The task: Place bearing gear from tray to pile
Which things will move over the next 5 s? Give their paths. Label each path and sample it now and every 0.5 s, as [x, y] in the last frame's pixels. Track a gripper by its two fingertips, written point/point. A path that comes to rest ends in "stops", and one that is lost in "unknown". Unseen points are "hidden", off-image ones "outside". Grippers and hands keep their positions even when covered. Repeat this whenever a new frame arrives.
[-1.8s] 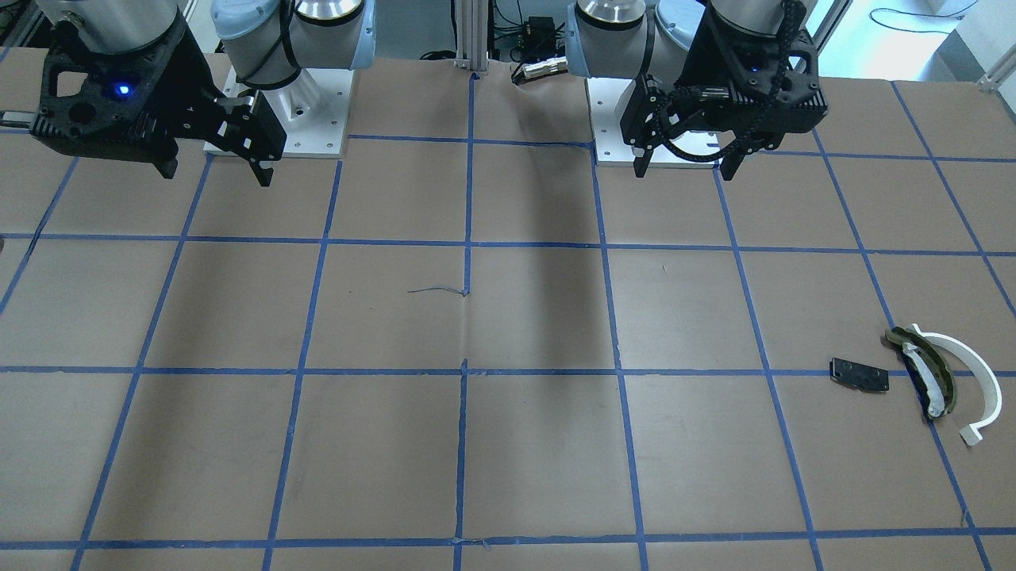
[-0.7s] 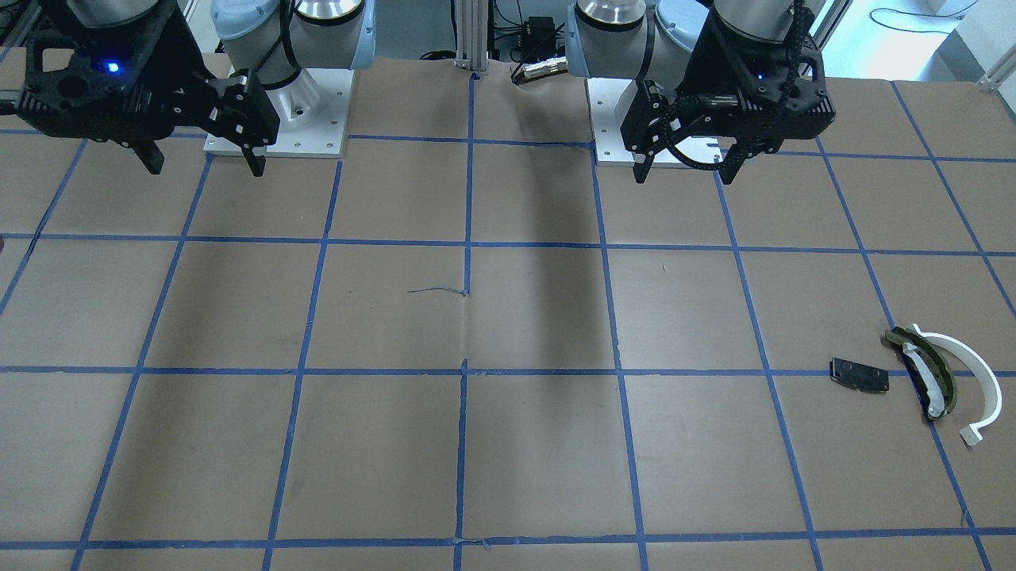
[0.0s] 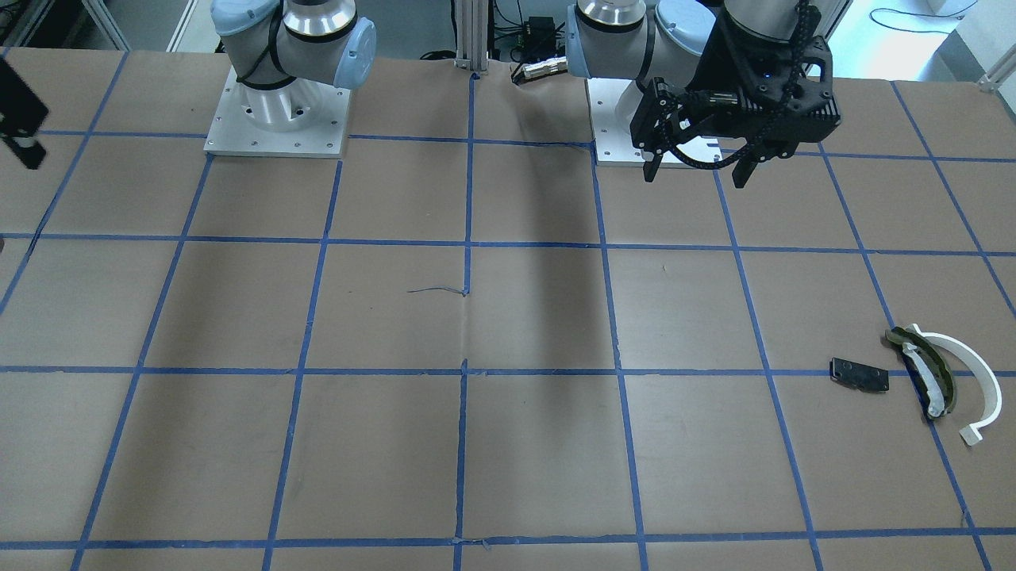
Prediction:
robot's right gripper: [29, 163]/outside outside outside outside outside outside outside outside outside outside [13, 148]/outside

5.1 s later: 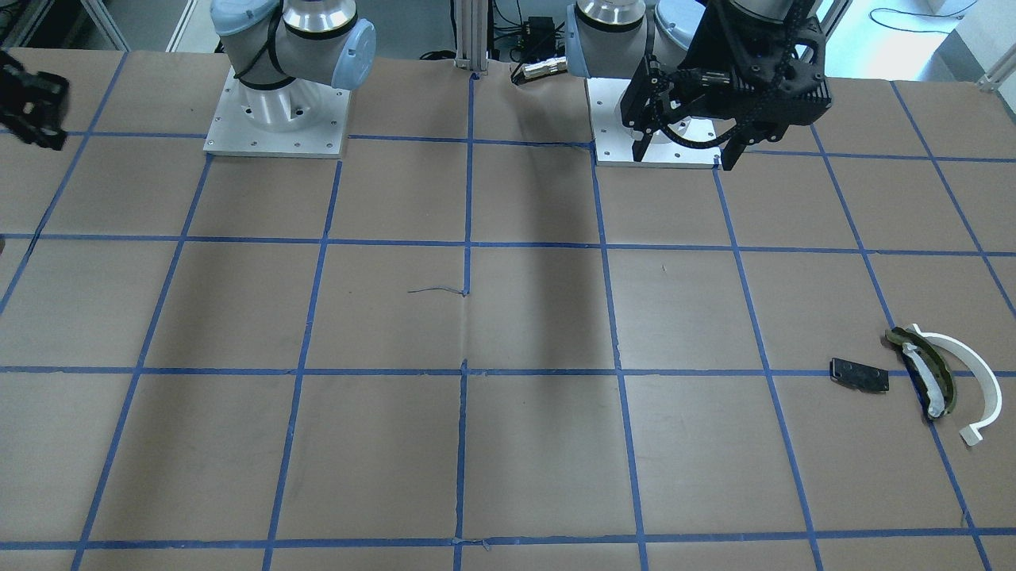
small black bearing gear: [56, 143] [306, 193] [420, 229] [429, 289] [415, 322] [401, 310] [394, 305] hidden hidden hidden hidden
robot's left gripper: [720, 166]/[639, 158] [717, 165]/[641, 153] [722, 177]/[645, 165] [726, 182]/[648, 170] [713, 189]/[637, 178] [632, 227]/[563, 221] [500, 276]/[440, 291] [431, 306]/[382, 330] [421, 308]/[377, 333] [411, 308]/[382, 325] [393, 313]/[387, 317]
robot's right gripper: [62, 144]/[39, 139] [313, 190]/[294, 185] [436, 234]/[420, 231] [462, 246]/[430, 241] [462, 241]/[408, 235] [356, 214]/[285, 214] [166, 188]/[79, 200] outside outside outside outside

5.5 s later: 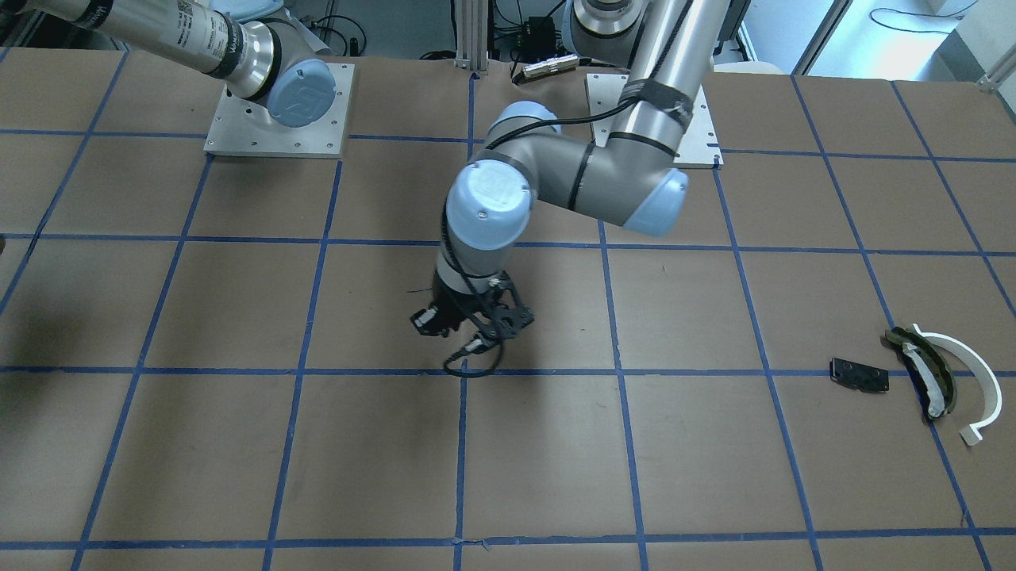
robot's left gripper: [450, 328]/[442, 332] [615, 342]/[607, 344] [754, 322]/[745, 323] [816, 308]/[808, 308] [821, 317]/[805, 318] [851, 317]/[801, 321] [851, 310]/[800, 314] [784, 322]/[733, 329] [648, 329]/[596, 341] [534, 357]/[478, 371] [496, 372]/[442, 385]
robot's right gripper: outside outside outside outside outside [274, 343]/[256, 341] [452, 372]/[437, 369] [450, 363]/[411, 356] [298, 252]/[214, 249] [275, 253]/[185, 250] [289, 265]/[196, 268]

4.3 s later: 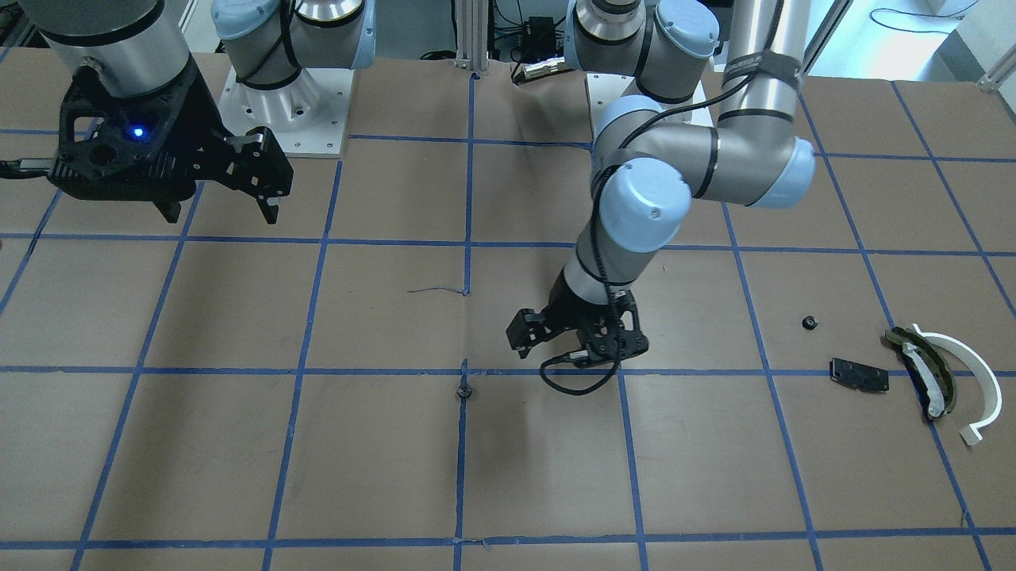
small black bearing gear: [463, 390] hidden hidden hidden hidden hidden hidden [789, 324] [792, 323] stops
robot's left gripper: [577, 341]/[523, 353] [508, 370]/[451, 384] [485, 377]/[442, 387] [485, 384]/[444, 393] [475, 387]/[460, 390] [512, 386]/[497, 389] [681, 371]/[666, 372] [785, 328]/[772, 327] [806, 308]/[793, 308] [804, 310]/[792, 310] [806, 318]/[793, 318]
robot's right gripper: [272, 221]/[182, 220] [272, 278]/[176, 278] [304, 238]/[218, 241] [295, 222]/[211, 221] [295, 223]/[211, 222] [298, 226]/[214, 225] [299, 227]/[216, 226] [300, 225]/[216, 225] stops

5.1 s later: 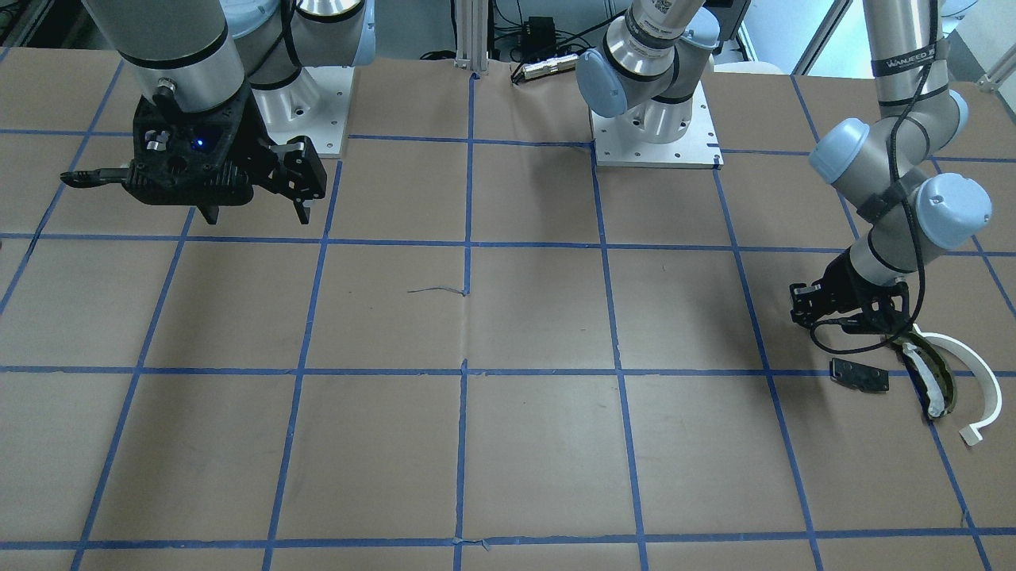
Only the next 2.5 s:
robot's left gripper: [806, 318]/[793, 318] [823, 316]/[787, 317] [816, 287]/[755, 290] [741, 203]/[666, 205] [734, 194]/[658, 196] [749, 193]/[671, 196]

